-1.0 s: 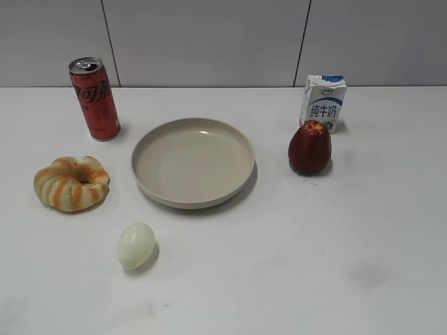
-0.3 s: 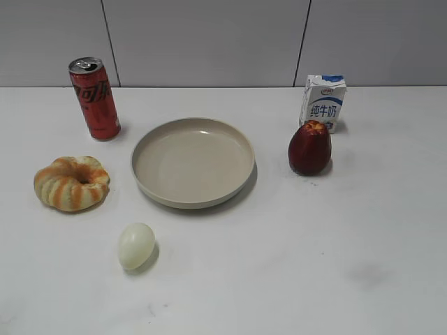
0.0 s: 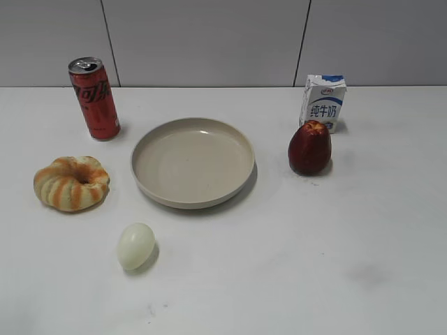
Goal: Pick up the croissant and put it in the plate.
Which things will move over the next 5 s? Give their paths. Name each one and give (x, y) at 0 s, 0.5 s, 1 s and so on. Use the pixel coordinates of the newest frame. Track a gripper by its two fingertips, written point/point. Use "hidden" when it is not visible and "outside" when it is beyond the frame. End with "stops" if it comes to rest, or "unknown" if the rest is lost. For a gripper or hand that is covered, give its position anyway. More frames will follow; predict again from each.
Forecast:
orange-striped ring croissant: (72, 184) (72, 184) (72, 184) (105, 145) (139, 107) (166, 101) (188, 137) (205, 165) stops
black robot gripper: outside outside (72, 165)/(29, 174) (108, 125)/(77, 140) (143, 86)/(125, 105) (165, 66)/(154, 84) (169, 71)/(160, 79) (172, 75)/(165, 75) outside outside outside

